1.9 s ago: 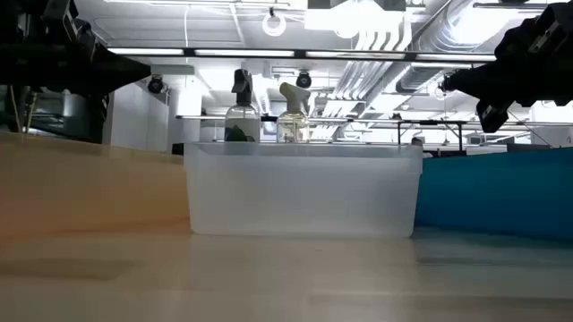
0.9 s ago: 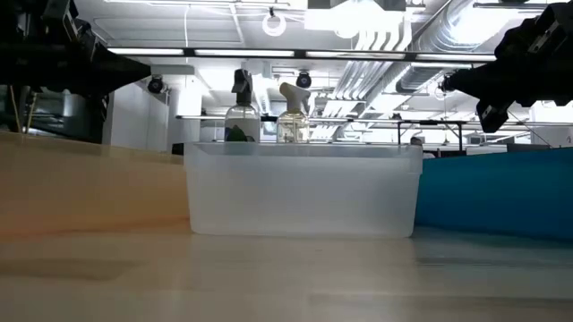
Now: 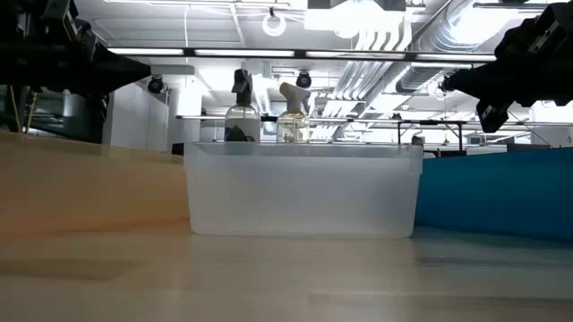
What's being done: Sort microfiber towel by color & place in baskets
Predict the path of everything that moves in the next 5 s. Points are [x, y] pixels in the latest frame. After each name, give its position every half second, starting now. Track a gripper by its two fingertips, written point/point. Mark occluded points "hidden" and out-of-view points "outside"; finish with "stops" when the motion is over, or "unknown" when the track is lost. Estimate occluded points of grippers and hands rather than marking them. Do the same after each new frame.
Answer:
robot's right gripper: [449, 84]/[449, 84] [449, 84]/[449, 84] [449, 84]/[449, 84] [449, 84]/[449, 84] [449, 84]/[449, 84] [449, 84]/[449, 84] [449, 84]/[449, 84] [449, 84]/[449, 84] [449, 84]/[449, 84] [446, 52]/[446, 52] [421, 81]/[426, 89]

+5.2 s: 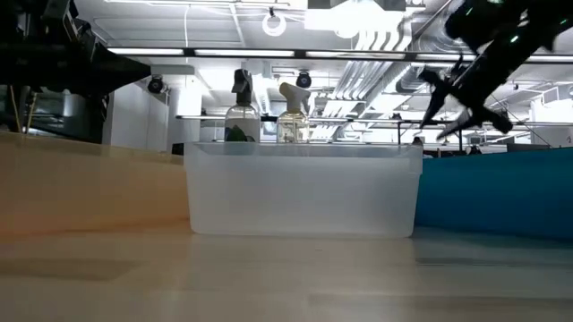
pink microfiber towel: hidden hidden hidden [388, 132] [363, 67] [344, 101] [325, 136] [306, 170] [293, 176] [282, 182] [282, 182]
robot's left gripper: [151, 72]/[151, 72] [151, 72]/[151, 72] [151, 72]/[151, 72] [151, 72]/[151, 72] [151, 72]/[151, 72] [151, 72]/[151, 72] [151, 72]/[151, 72] [151, 72]/[151, 72] [151, 71]/[151, 71] [152, 20]/[152, 17] [152, 139]/[165, 133]
robot's right gripper: [420, 129]/[436, 139] [415, 162]/[437, 173] [407, 169]/[425, 179] [378, 72]/[378, 72] outside [307, 22]/[307, 22] [339, 72]/[339, 72] [301, 94]/[302, 98] [316, 42]/[316, 86] [315, 21]/[322, 63] [313, 31]/[322, 69]

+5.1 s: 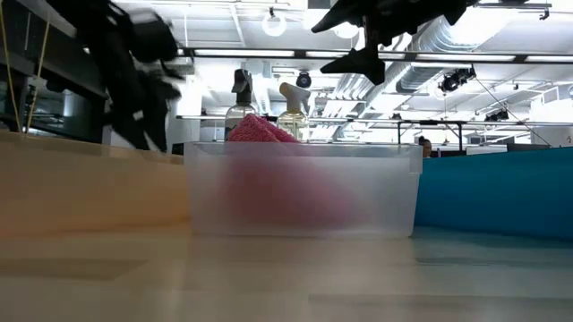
pink microfiber towel: [282, 182] [282, 182] [282, 182] [282, 182] [283, 183] [285, 193] [285, 196] stops
pink microfiber towel: hidden hidden hidden [203, 88] [267, 59] [299, 146] [302, 171] [302, 177] stops
robot's left gripper: [150, 156]/[163, 153] [163, 180]/[177, 180] [175, 156]/[176, 156] [161, 0]/[161, 0] outside [296, 115]/[296, 115] [304, 162]/[304, 161] [276, 75]/[281, 59] [230, 22]/[236, 1] [220, 4]/outside outside
robot's right gripper: [313, 31]/[322, 69] [312, 33]/[322, 70] [312, 30]/[322, 69] outside/[321, 17] outside outside/[351, 5] outside/[351, 9] [370, 63]/[391, 86] [421, 180]/[450, 181] [409, 205]/[437, 205] [409, 186]/[411, 187]

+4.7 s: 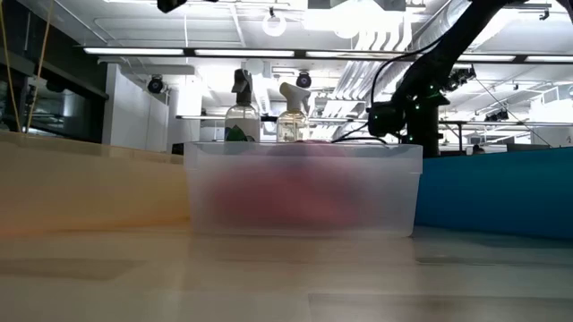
green microfiber towel: hidden [404, 159] [401, 104] [477, 91] [549, 67] [547, 95] [522, 152] [496, 171] stops
robot's left gripper: outside outside outside outside outside outside outside outside [131, 118]/[146, 120] [97, 174]/[119, 175] [91, 158]/[114, 157]
robot's right gripper: [410, 212]/[431, 212] [398, 127]/[399, 127] outside outside outside [519, 27]/[519, 27] [490, 127]/[493, 131] [462, 83]/[477, 115] [422, 76]/[439, 104] stops

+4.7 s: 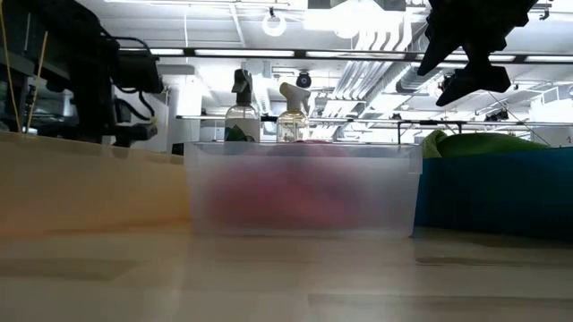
green microfiber towel: hidden hidden hidden hidden [150, 140] [219, 95] [282, 60] [327, 67] [372, 77] [420, 98] [468, 118]
robot's left gripper: [98, 172]/[121, 173] [86, 157]/[110, 157] [85, 181]/[110, 179] [117, 171]/[119, 171] [157, 71]/[157, 71] outside outside outside outside outside outside
robot's right gripper: [420, 76]/[438, 105] [417, 79]/[436, 105] [417, 78]/[437, 105] [417, 78]/[437, 105] [407, 68]/[425, 97] outside/[368, 15] outside/[326, 0] outside/[309, 6] outside [464, 22]/[464, 22] [528, 139]/[528, 139]

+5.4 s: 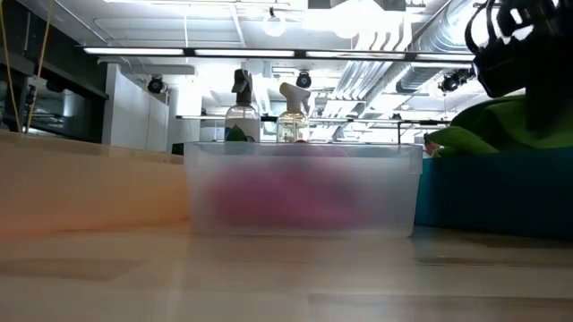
green microfiber towel: [506, 134] [506, 139] [506, 143] [506, 143] [506, 143] [506, 143] [506, 143] [506, 143] [506, 143] [506, 143] [506, 148]
green microfiber towel: hidden hidden hidden hidden hidden hidden hidden [40, 34] [359, 38] [482, 63] [497, 79]
robot's right gripper: [532, 133]/[541, 145] [552, 78]/[568, 102] [514, 139]/[515, 141] [430, 53]/[436, 63] [418, 64]/[430, 81] [412, 78]/[424, 92] [404, 71]/[416, 87] outside/[382, 21] outside outside outside

